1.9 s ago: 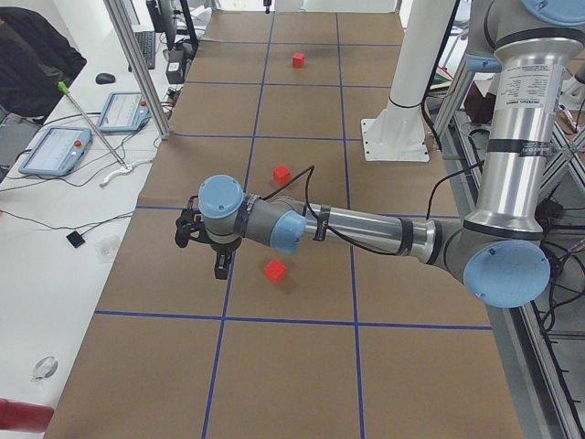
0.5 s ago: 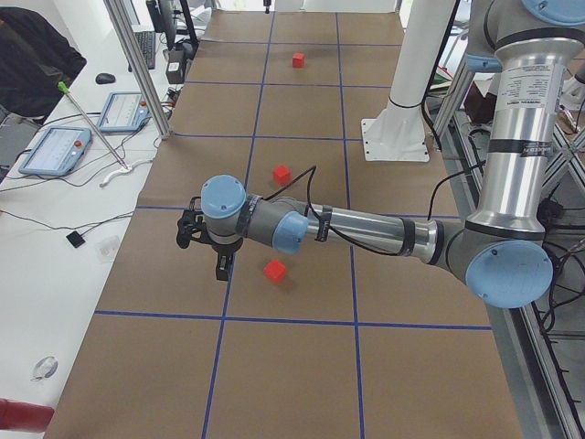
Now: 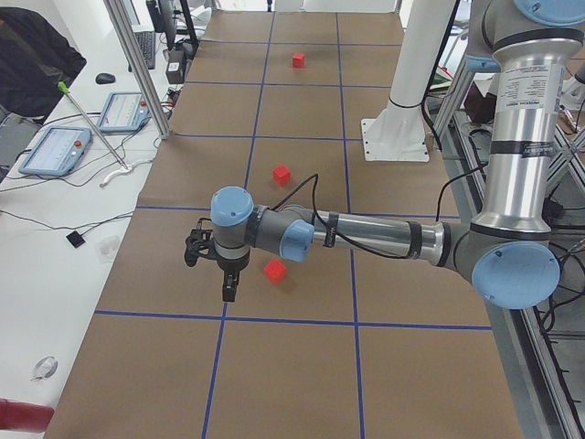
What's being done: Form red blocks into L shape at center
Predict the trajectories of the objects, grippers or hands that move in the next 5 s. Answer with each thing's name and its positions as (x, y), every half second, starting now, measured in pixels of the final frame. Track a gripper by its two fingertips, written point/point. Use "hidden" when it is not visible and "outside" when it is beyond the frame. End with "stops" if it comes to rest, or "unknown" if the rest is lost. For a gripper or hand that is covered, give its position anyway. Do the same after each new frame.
red cube: (298, 60) (298, 60) (298, 60) (298, 60) (298, 61) (298, 61) (298, 61) (293, 81) (288, 101) (289, 114) (292, 124)
robot's right gripper: (269, 14)/(268, 6) (279, 28)/(276, 20) (289, 43)/(287, 35) (294, 55)/(296, 47) (296, 61)/(301, 52) (298, 64)/(302, 56) (300, 66)/(302, 61) (289, 74)/(292, 69) (286, 100)/(289, 95) (292, 128)/(294, 122) (296, 136)/(298, 130)

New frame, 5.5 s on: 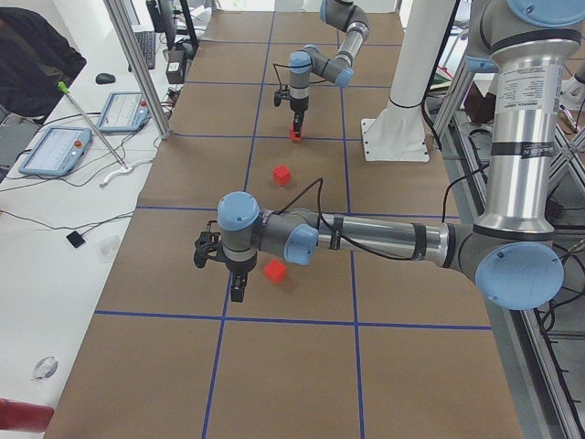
red cube: (282, 175) (282, 175) (282, 175) (282, 175) (282, 175) (282, 174) (282, 172) (277, 154) (274, 136) (278, 133) (283, 133)
robot's left gripper: (239, 297)/(245, 268) (240, 287)/(246, 258) (247, 240)/(246, 214) (266, 186)/(258, 167) (278, 176)/(268, 160) (285, 180)/(273, 166) (288, 180)/(279, 170) (284, 159)/(278, 151) (274, 141)/(272, 132) (282, 138)/(282, 130) (285, 138)/(285, 129)
robot's right gripper: (298, 138)/(300, 131) (298, 138)/(300, 127) (287, 106)/(291, 98) (273, 82)/(278, 75) (271, 79)/(276, 71) stops

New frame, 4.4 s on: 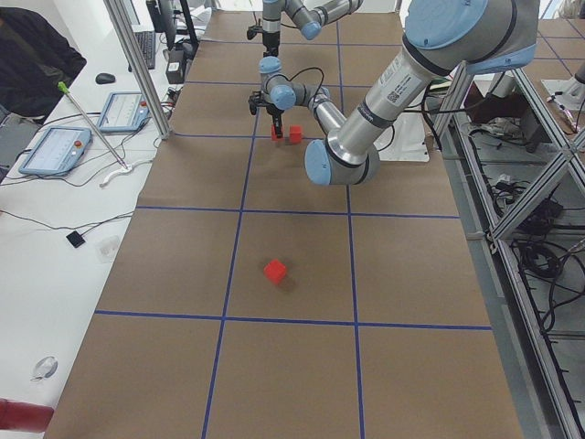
robot's left gripper: (280, 138)/(280, 130) (284, 138)/(284, 129) (286, 138)/(286, 130) (288, 138)/(288, 130) (288, 139)/(289, 130) (283, 138)/(283, 124) (285, 172)/(288, 155) (276, 231)/(287, 214) (260, 272)/(280, 256) (258, 279)/(277, 261) (258, 277)/(275, 258)

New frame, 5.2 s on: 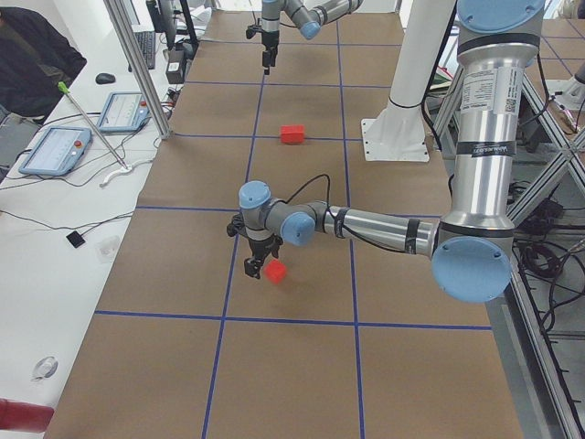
red cube: (274, 271) (273, 272) (272, 272) (272, 250) (274, 221) (281, 162) (276, 150) (278, 146) (280, 143) stops
robot's left gripper: (258, 277)/(275, 258) (260, 280)/(277, 261) (260, 282)/(276, 264) (265, 261)/(273, 249) (269, 205)/(272, 193) (282, 170)/(277, 161) (282, 154)/(271, 150) (286, 147)/(274, 145) (287, 146)/(275, 145) (290, 144)/(278, 144) (291, 143)/(279, 144)

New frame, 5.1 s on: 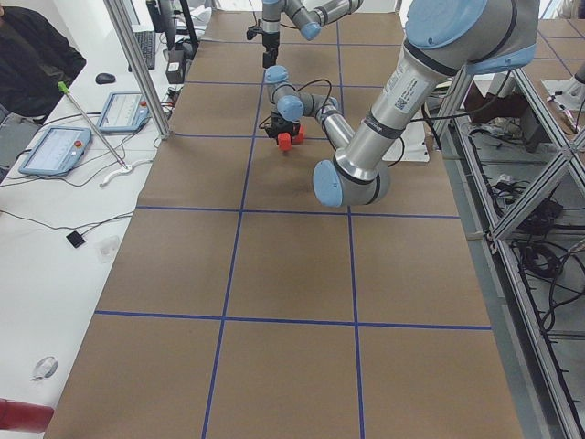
robot's left gripper: (291, 143)/(279, 144) (292, 144)/(281, 145) (293, 143)/(281, 144) (293, 142)/(282, 143) (294, 143)/(283, 144) (295, 143)/(283, 144) (298, 140)/(278, 141) (297, 134)/(276, 133) (315, 163)/(296, 152) (298, 199)/(285, 180) (266, 260)/(261, 233)
robot's right gripper: (268, 77)/(273, 70) (268, 78)/(274, 70) (268, 78)/(274, 70) (269, 78)/(274, 70) (269, 78)/(274, 70) (269, 78)/(274, 70) (269, 78)/(274, 70) (267, 76)/(273, 68) (266, 67)/(272, 60) (266, 44)/(270, 36) (272, 23)/(275, 16)

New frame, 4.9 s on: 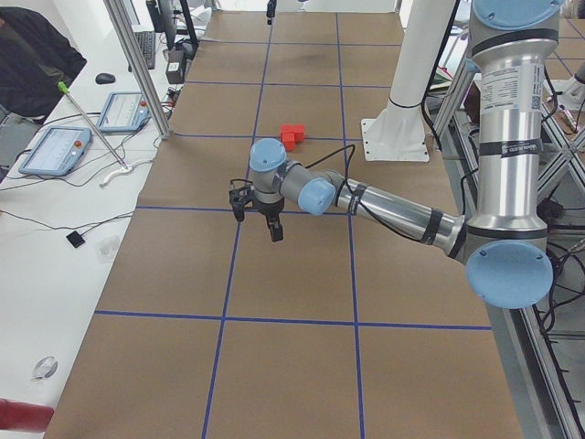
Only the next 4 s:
robot's left gripper: (270, 251)/(264, 225) (248, 294)/(250, 264) (240, 290)/(245, 259) (239, 286)/(244, 256) (240, 286)/(244, 256) (237, 277)/(243, 247) (235, 269)/(242, 240) stops
robot's right gripper: (271, 25)/(274, 17) (277, 16)/(279, 10) (279, 17)/(280, 11) (274, 19)/(275, 13) (266, 19)/(266, 13) (262, 15)/(262, 9) (264, 13)/(264, 7) (268, 17)/(268, 10) (270, 18)/(269, 11)

